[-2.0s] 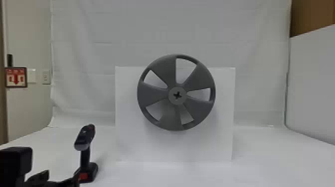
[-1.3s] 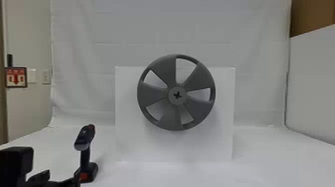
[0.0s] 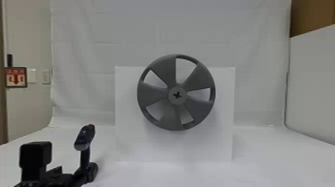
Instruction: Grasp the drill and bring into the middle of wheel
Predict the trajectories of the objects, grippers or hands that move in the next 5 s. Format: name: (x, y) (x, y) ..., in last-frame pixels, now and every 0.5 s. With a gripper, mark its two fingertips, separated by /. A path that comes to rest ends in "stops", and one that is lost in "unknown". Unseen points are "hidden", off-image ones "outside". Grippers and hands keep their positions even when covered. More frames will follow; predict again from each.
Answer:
dark blue cordless drill: (86, 154) (86, 154) (86, 154) (86, 154) (86, 154) (86, 154) (85, 154) (85, 154) (84, 147) (82, 138) (97, 131)
robot's left gripper: (65, 169)/(91, 169) (72, 161)/(96, 160) (73, 157)/(97, 156) (75, 155)/(98, 154) (77, 153)/(100, 152) (76, 155)/(98, 153) (85, 154)/(92, 153) (84, 156)/(91, 156) (77, 152)/(85, 152) (80, 139)/(89, 139) (98, 132)/(108, 133)

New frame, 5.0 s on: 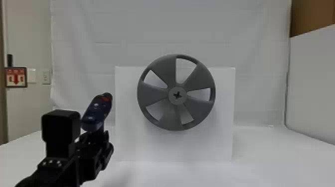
dark blue cordless drill: (97, 131) (125, 131) (144, 131) (157, 130) (165, 129) stops
robot's left gripper: (98, 132)/(108, 133) (127, 131)/(136, 132) (144, 129)/(154, 131) (158, 130)/(167, 133) (164, 128)/(173, 130) stops

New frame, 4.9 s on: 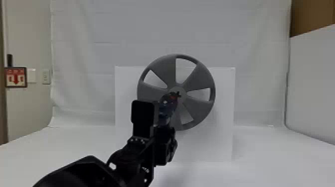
dark blue cordless drill: (167, 127) (165, 127) (145, 128) (116, 133) (108, 140) (107, 146) (107, 151) (106, 155) stops
robot's left gripper: (165, 127)/(173, 129) (167, 128)/(175, 129) (150, 126)/(158, 128) (116, 133)/(123, 134) (109, 140)/(116, 140) (109, 146)/(116, 147) (108, 152)/(115, 152) (105, 154)/(115, 154) (94, 155)/(120, 155) (91, 156)/(121, 157) (83, 159)/(110, 163)

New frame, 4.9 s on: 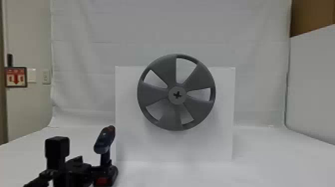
robot's left gripper: (86, 158)/(113, 162) (73, 159)/(96, 166) (46, 159)/(72, 163) (37, 156)/(67, 158) (35, 159)/(65, 160) (34, 154)/(65, 155) (34, 147)/(67, 146) (35, 147)/(68, 146) (33, 145)/(66, 144) (34, 144)/(67, 143) (36, 144)/(69, 144)

